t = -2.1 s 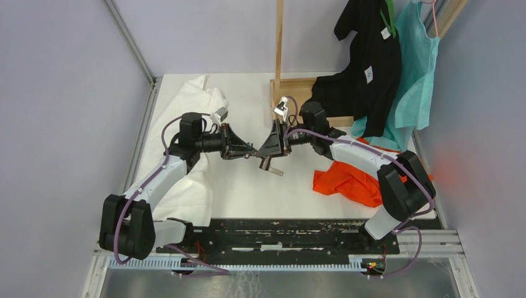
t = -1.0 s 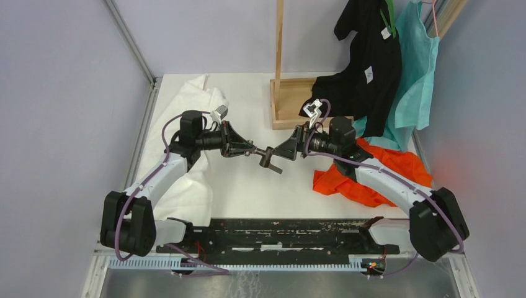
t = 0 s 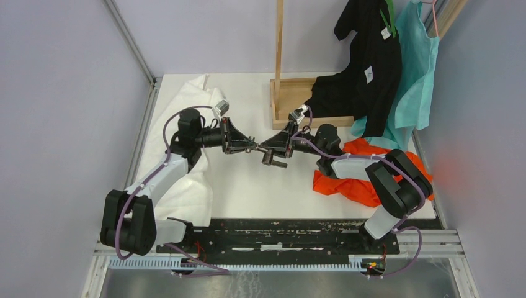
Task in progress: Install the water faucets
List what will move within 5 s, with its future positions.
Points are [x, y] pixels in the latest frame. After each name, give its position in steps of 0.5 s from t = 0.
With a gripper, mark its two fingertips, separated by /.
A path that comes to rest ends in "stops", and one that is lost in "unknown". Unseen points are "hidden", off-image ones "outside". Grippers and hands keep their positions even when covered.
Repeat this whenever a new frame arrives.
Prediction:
dark metal faucet with silver fitting: [266, 155] [267, 150] [268, 147] [268, 147] [268, 147] [267, 148] [266, 146] [267, 145] [268, 142] stops
robot's right gripper: [260, 146]/[260, 149] [269, 138]/[271, 154] [291, 148]/[310, 141] [280, 177]/[291, 150] [273, 166]/[281, 143] [271, 151]/[273, 144] [269, 152]/[272, 147] [261, 148]/[268, 151] [288, 153]/[306, 146] [269, 144]/[276, 136] [261, 143]/[273, 137]

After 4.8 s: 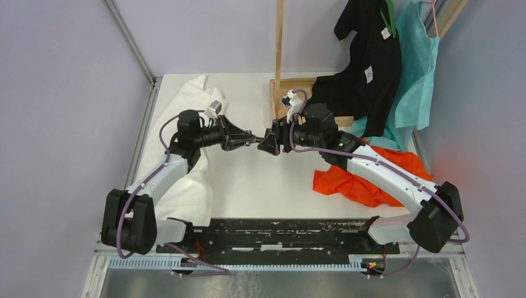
dark metal faucet with silver fitting: [266, 140] [265, 138] [263, 137] [264, 139] [265, 141] [263, 140] [265, 140] [267, 136] [269, 129] stops
robot's right gripper: [259, 145]/[270, 139] [261, 143]/[273, 136] [259, 140]/[270, 136] [258, 140]/[269, 136] [249, 143]/[256, 136] [249, 142]/[260, 135] [247, 138]/[259, 132] [275, 155]/[291, 136] [265, 150]/[278, 143] [260, 138]/[265, 135] [262, 137]/[265, 138]

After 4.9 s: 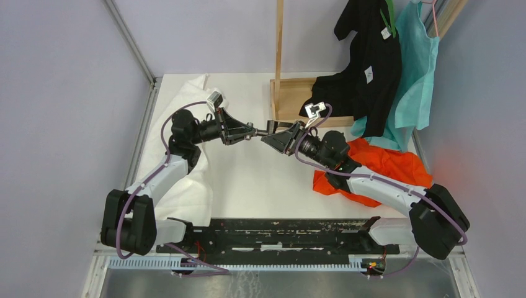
dark metal faucet with silver fitting: [269, 130] [269, 136] [268, 137] [268, 138] [268, 139] [268, 138] [269, 141] [270, 145] [269, 142] [270, 139] [270, 132]
robot's left gripper: [255, 130]/[255, 129] [256, 136]/[256, 135] [255, 137]/[255, 136] [255, 138]/[256, 137] [256, 138]/[256, 137] [255, 139]/[256, 137] [256, 141]/[256, 139] [258, 147]/[258, 145] [256, 140]/[257, 139] [256, 138]/[256, 137] [255, 131]/[255, 130]
robot's right gripper: [263, 137]/[265, 137] [266, 143]/[273, 147] [279, 172]/[290, 153] [273, 160]/[283, 138] [264, 152]/[269, 137] [265, 142]/[268, 137] [268, 144]/[270, 140] [269, 157]/[271, 149] [268, 165]/[268, 165] [276, 152]/[289, 139] [276, 143]/[284, 140]

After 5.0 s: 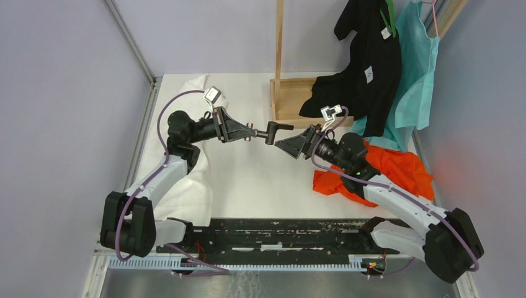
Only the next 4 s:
dark metal faucet with silver fitting: [270, 132] [270, 132] [268, 129] [268, 131] [267, 140] [271, 148] [278, 151] stops
robot's left gripper: [255, 131]/[255, 130] [255, 130]/[254, 130] [254, 129]/[254, 129] [253, 130]/[253, 130] [253, 132]/[254, 132] [263, 154]/[264, 153] [262, 145]/[273, 138] [230, 116]/[251, 112] [203, 125]/[226, 121]
robot's right gripper: [276, 143]/[284, 140] [267, 138]/[269, 135] [265, 132]/[266, 132] [266, 132]/[267, 134] [270, 148]/[280, 155] [306, 160]/[327, 162] [305, 157]/[327, 159] [325, 140]/[352, 144] [333, 131]/[361, 136]

